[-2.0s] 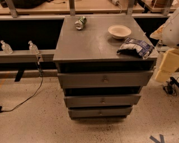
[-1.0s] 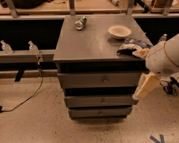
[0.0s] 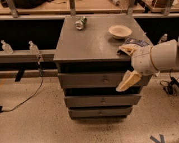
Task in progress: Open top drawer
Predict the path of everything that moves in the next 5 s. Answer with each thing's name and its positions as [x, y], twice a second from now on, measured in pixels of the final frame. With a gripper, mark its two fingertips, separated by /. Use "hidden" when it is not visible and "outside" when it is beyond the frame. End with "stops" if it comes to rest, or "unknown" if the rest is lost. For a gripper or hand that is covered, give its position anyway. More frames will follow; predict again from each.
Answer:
white gripper with yellow fingers: [119, 47]/[118, 90] [111, 55]/[111, 97] [107, 63]/[108, 102] [106, 66]/[108, 104] [107, 66]/[109, 104] [108, 65]/[112, 101] [113, 64]/[117, 97] [116, 65]/[120, 94] [118, 68]/[121, 92] stops

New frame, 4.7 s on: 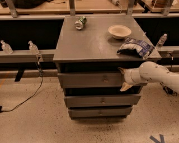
white gripper with yellow fingers: [118, 68]/[120, 90] [118, 69]/[120, 92] [118, 70]/[121, 94] [119, 72]/[121, 96] [118, 73]/[121, 99] [116, 74]/[120, 102] [115, 73]/[118, 98] [116, 71]/[118, 93] [117, 69]/[119, 90] [119, 69]/[120, 89] [122, 71]/[122, 89]

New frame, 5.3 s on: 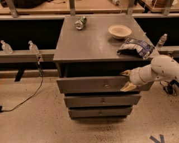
gray top drawer: [106, 80] [106, 80] [106, 83] stops
white gripper with yellow fingers: [120, 74]/[121, 90] [118, 76]/[119, 94] [114, 82]/[117, 99] [117, 86]/[120, 103] [123, 93]/[124, 109] [125, 92]/[125, 109] [123, 81]/[124, 99] [120, 73]/[122, 91] [118, 75]/[122, 97] [121, 77]/[126, 108] [121, 82]/[126, 111]

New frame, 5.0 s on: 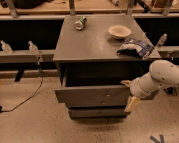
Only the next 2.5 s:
gray top drawer: [107, 84] [107, 86] [107, 89] [108, 92] stops
white gripper with yellow fingers: [121, 82]/[126, 111] [122, 87]/[127, 115] [124, 93]/[129, 124] [127, 97]/[131, 131] [129, 88]/[129, 124] [130, 79]/[126, 117]

